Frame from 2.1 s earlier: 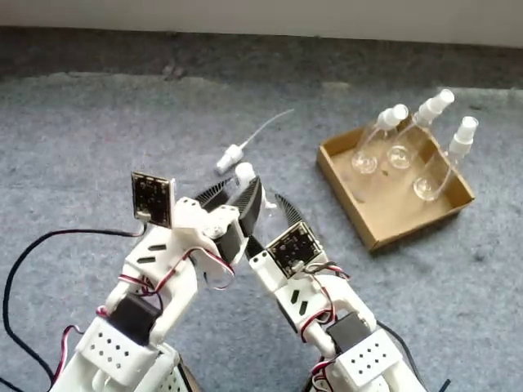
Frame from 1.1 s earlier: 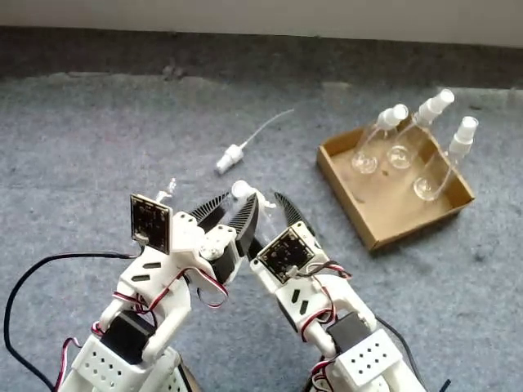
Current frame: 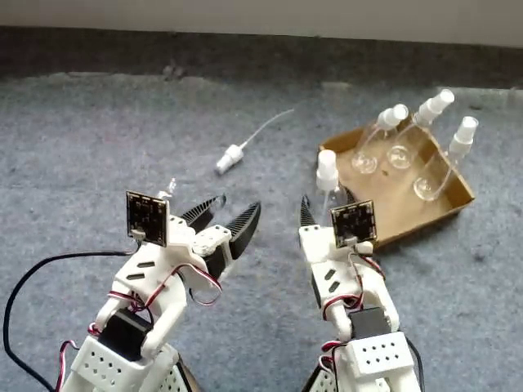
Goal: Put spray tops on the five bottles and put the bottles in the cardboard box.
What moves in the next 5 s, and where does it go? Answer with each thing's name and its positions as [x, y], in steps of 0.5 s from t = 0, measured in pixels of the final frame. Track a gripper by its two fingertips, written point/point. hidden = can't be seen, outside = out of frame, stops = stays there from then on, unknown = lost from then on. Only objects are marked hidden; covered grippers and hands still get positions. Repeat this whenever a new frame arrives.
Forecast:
clear plastic bottle: [331, 207] [339, 179] [275, 168] [255, 184] [248, 189] [339, 168] [379, 180] [369, 184] [369, 179] [370, 173] [372, 165]
white spray top: [328, 171] [342, 132] [266, 120] [252, 150] [250, 171] [351, 141] [395, 152] [382, 157] [382, 150] [384, 142] [389, 136]
left gripper: [225, 195]/[260, 202] [267, 223]/[281, 227] [277, 238]/[290, 249] [260, 223]/[275, 232] [249, 212]/[266, 220] [262, 203]/[276, 209] stops
right gripper: [305, 194]/[343, 185] [312, 158]/[357, 148] [244, 158]/[289, 137] [226, 174]/[269, 151] [218, 180]/[258, 154] [318, 148]/[359, 146] [363, 156]/[400, 161] [352, 164]/[391, 169] [353, 162]/[390, 167] [354, 157]/[390, 163] [356, 147]/[392, 158]

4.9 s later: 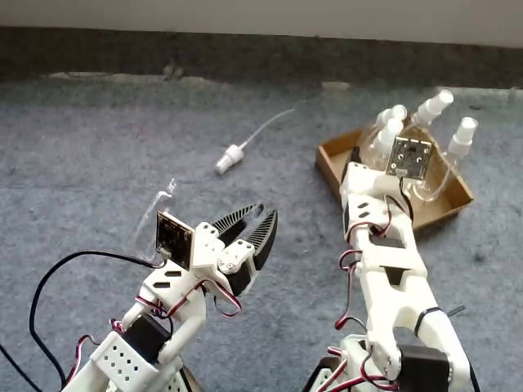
clear plastic bottle: [373, 164] [371, 168] [373, 171] [371, 173] [369, 176] stops
white spray top: [389, 135] [387, 139] [392, 142] [391, 143] stops
left gripper: [262, 203]/[276, 209] [262, 203]/[276, 209] [262, 203]/[276, 209] [257, 200]/[271, 206] [252, 197]/[266, 203] [216, 185]/[231, 188] [181, 173]/[196, 174] [145, 161]/[160, 159] [120, 172]/[134, 171] [102, 183]/[116, 184] [113, 197]/[125, 198]
right gripper: [356, 146]/[392, 157] [355, 152]/[391, 161] [358, 154]/[394, 163] [354, 155]/[403, 165] [350, 156]/[413, 167] [329, 179]/[374, 185] [308, 201]/[335, 204] [287, 224]/[296, 222] [285, 228]/[294, 226] [284, 230]/[291, 229] [283, 225]/[290, 224]

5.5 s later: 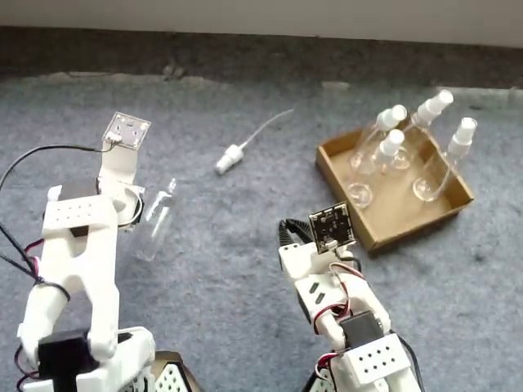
clear plastic bottle: [156, 221] [199, 236] [200, 237] hidden [155, 221] [158, 223] [153, 222] [176, 229] [227, 247] [259, 267] [261, 268]
left gripper: [124, 211]/[135, 212] [174, 225]/[186, 228] [195, 221]/[207, 225] [178, 221]/[190, 223] [136, 215]/[148, 216] [117, 204]/[129, 206] [121, 216]/[133, 217] [150, 218]/[162, 221] [199, 231]/[211, 237] [207, 237]/[218, 242] [195, 243]/[207, 248]

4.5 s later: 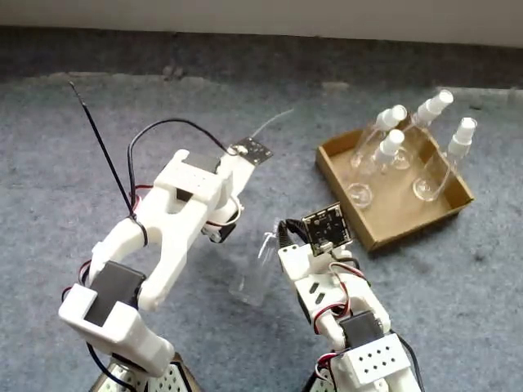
clear plastic bottle: [259, 267] [261, 268] [262, 267] [262, 267] [262, 267] [262, 267] [262, 267] [264, 267] [268, 268] [276, 274] [275, 276]
left gripper: [207, 237]/[218, 242] [195, 243]/[207, 248] [188, 244]/[200, 249] [176, 241]/[188, 245] [174, 240]/[186, 244] [169, 237]/[182, 240] [164, 234]/[177, 237] stops
right gripper: [281, 220]/[288, 219] [281, 220]/[288, 219] [286, 230]/[294, 227] [290, 229]/[303, 223] [284, 235]/[309, 226] [265, 245]/[300, 232] [246, 256]/[292, 238] [246, 256]/[297, 243] [249, 262]/[304, 252] [261, 268]/[306, 256] [261, 271]/[301, 260]

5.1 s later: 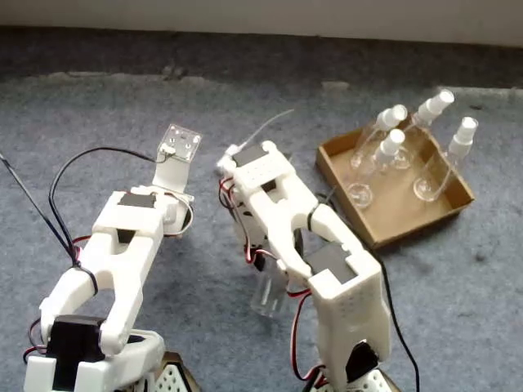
clear plastic bottle: [274, 276] [286, 261] [317, 231] [332, 229] [334, 245] [320, 262] [304, 266] [293, 264] [288, 264] stops
left gripper: [164, 234]/[177, 238] [164, 234]/[177, 238] [164, 234]/[177, 238] [164, 234]/[177, 238] [164, 234]/[177, 238] [164, 234]/[177, 238] [164, 234]/[177, 238] [164, 234]/[177, 238] [165, 231]/[178, 235] [179, 196]/[192, 200] [202, 164]/[215, 169]
right gripper: [260, 271]/[299, 261] [271, 260]/[303, 250] [297, 231]/[331, 221] [310, 226]/[347, 213] [312, 243]/[350, 229] [299, 264]/[335, 248] [285, 269]/[319, 251] [275, 269]/[308, 248] [270, 269]/[303, 247] stops

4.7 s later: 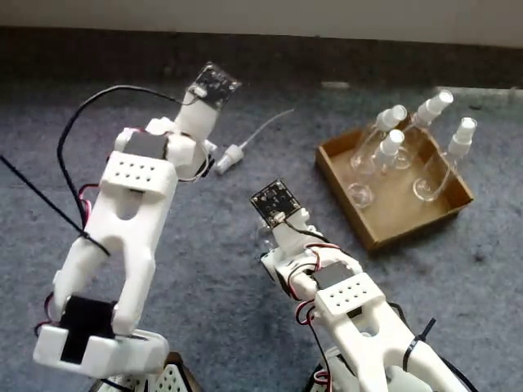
clear plastic bottle: [288, 264] [288, 264] [288, 264] [288, 264] [296, 258] [307, 251] [317, 244] stops
white spray top with dip tube: [241, 149] [241, 149] [256, 161] [271, 173] [274, 176] [273, 177] [273, 177] [273, 170] [268, 160] [252, 150] [214, 166]
left gripper: [188, 174]/[201, 178] [212, 158]/[224, 163] [214, 154]/[227, 160] [217, 150]/[231, 157] [226, 156]/[242, 165] [237, 164]/[255, 175] [248, 172]/[269, 185] [250, 176]/[266, 188] [248, 174]/[258, 183] [232, 165]/[244, 174] [192, 180]/[205, 191]
right gripper: [270, 269]/[303, 247] [270, 269]/[303, 247] [270, 269]/[303, 247] [270, 269]/[303, 247] [278, 262]/[312, 242] [288, 255]/[322, 237] [297, 247]/[333, 231] stops

